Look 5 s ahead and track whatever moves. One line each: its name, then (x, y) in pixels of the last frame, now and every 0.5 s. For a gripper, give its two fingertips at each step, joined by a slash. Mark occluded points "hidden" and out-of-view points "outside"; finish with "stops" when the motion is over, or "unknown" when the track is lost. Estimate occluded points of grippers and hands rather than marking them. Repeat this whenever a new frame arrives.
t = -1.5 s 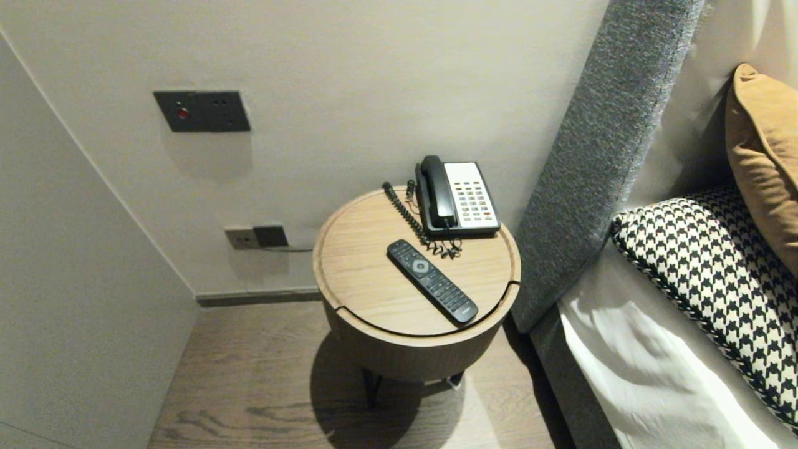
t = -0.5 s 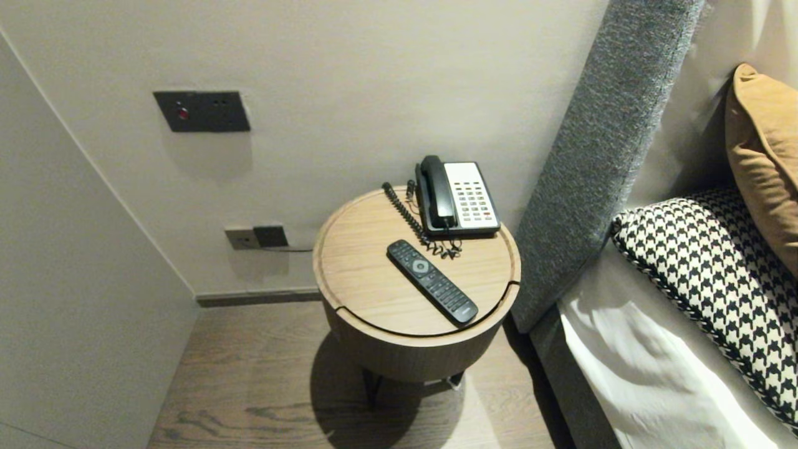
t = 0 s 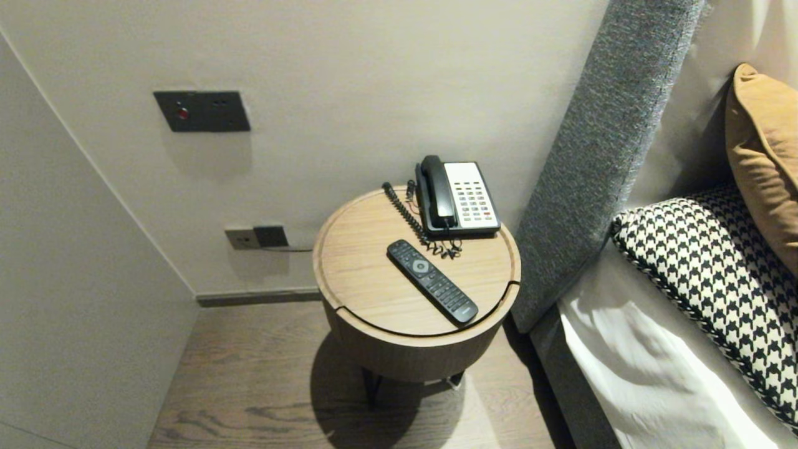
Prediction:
curved wooden drawer: (420, 309) (420, 309) (420, 309) (420, 309) (420, 309) (420, 310) (421, 312) (421, 314) (423, 319) (424, 324) (431, 346)
robot's right gripper: outside (743, 261)/(745, 261) (584, 277)/(586, 277) (525, 291)/(527, 291) (508, 301)/(510, 301) (503, 303)/(505, 303) (501, 305)/(502, 305) (503, 313)/(505, 313) (506, 315)/(508, 315) (508, 317)/(510, 316) (512, 332)/(513, 331)

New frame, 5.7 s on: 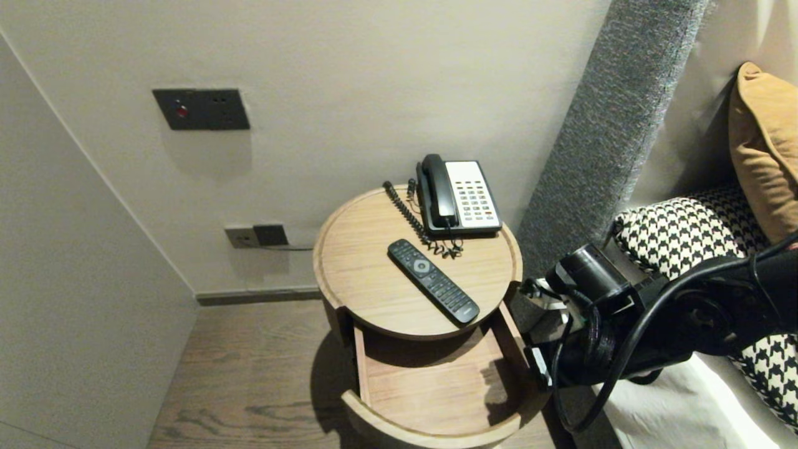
curved wooden drawer: (441, 380) (447, 394) (450, 403) stops
robot's right gripper: (534, 377)/(536, 376) (547, 411)/(549, 411) (558, 426)/(560, 425) (546, 382)/(548, 382) (536, 312)/(538, 311) (494, 268)/(495, 266) (461, 257)/(480, 242) (420, 249)/(454, 224) (411, 270)/(449, 241) (407, 289)/(445, 257) (406, 294)/(444, 262)

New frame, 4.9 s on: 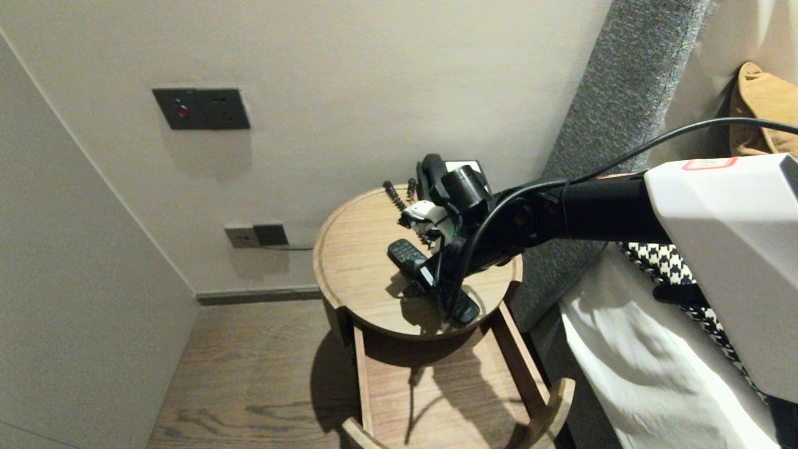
black remote control: (431, 283) (431, 283) (431, 284) (433, 279) (442, 288) (461, 345) (474, 404) (475, 424) (473, 424) (468, 418) (461, 409)
robot's right gripper: (406, 294)/(444, 262) (404, 295)/(442, 263) (414, 288)/(434, 271) (416, 283)/(435, 268) (422, 282)/(441, 264) (443, 356)/(460, 328) (463, 429)/(475, 387) (468, 447)/(474, 400) outside/(472, 402) (461, 431)/(460, 387) (457, 426)/(455, 385)

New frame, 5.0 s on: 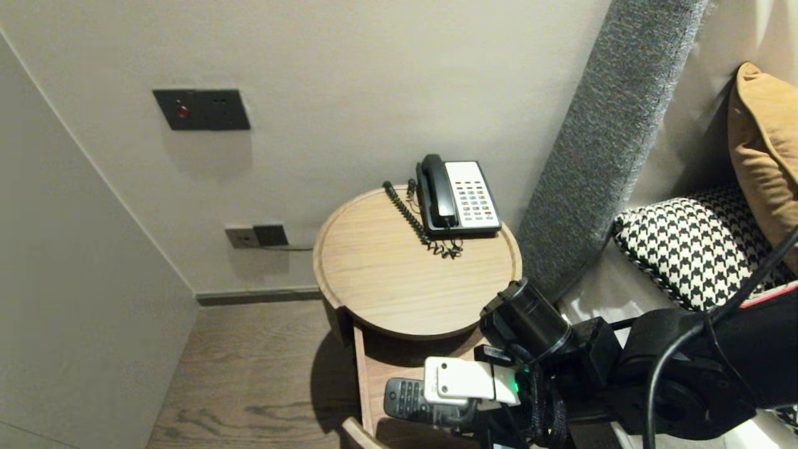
black remote control: (461, 409) (455, 401) (453, 398) (447, 398) (441, 405) (443, 407) (441, 408) (443, 406) (445, 404) (441, 394) (439, 392)
robot's right gripper: (457, 426)/(455, 385) (451, 419)/(450, 381) (448, 416)/(447, 380) (443, 416)/(442, 381) (438, 423)/(437, 388) (439, 426)/(438, 391) (436, 427)/(436, 393) (436, 429)/(435, 395) (440, 423)/(439, 389) (437, 412)/(435, 379) (435, 410)/(434, 377)

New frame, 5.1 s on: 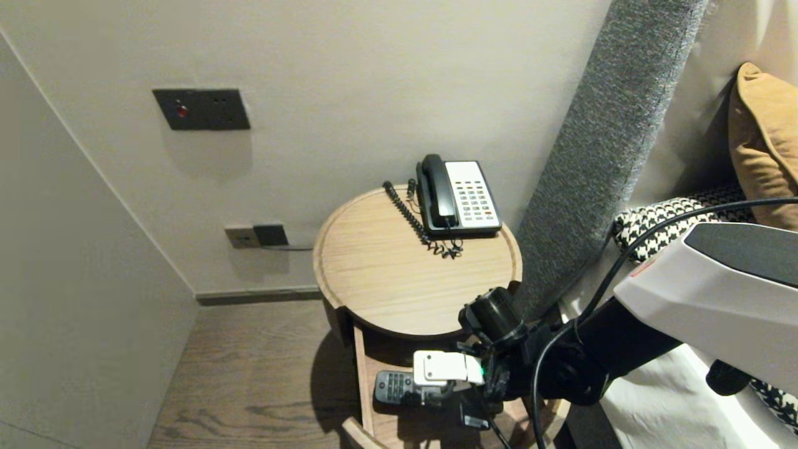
robot's right gripper: (435, 410)/(433, 377) (440, 410)/(438, 377) (444, 410)/(442, 378) (445, 420)/(442, 368) (449, 419)/(447, 355) (461, 420)/(460, 347) (473, 396)/(486, 323) (514, 355)/(542, 294) (539, 330)/(586, 299) (574, 378)/(596, 363) (597, 423)/(599, 421)

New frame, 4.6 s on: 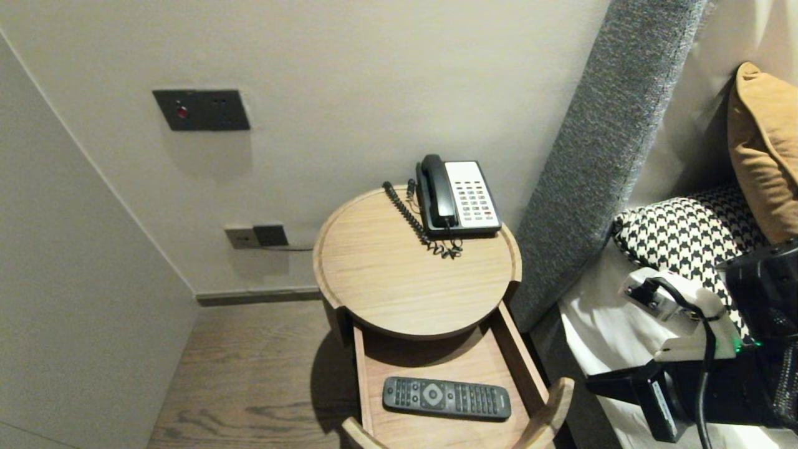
black remote control: (446, 398) (446, 398) (446, 398) (446, 398) (445, 393) (444, 388) (441, 379) (436, 362) (432, 351) hidden hidden
curved wooden drawer: (450, 403) (450, 403) (450, 403) (450, 403) (448, 398) (447, 392) (443, 383) (437, 365) (434, 352) (429, 337) (423, 320)
robot's right gripper: (583, 382)/(591, 376) (603, 437)/(604, 435) outside outside (571, 442)/(573, 441) (560, 422)/(562, 421) (550, 400)/(552, 399) (540, 381)/(541, 381) (532, 362)/(533, 361) (522, 337)/(524, 337) (512, 316)/(514, 315)

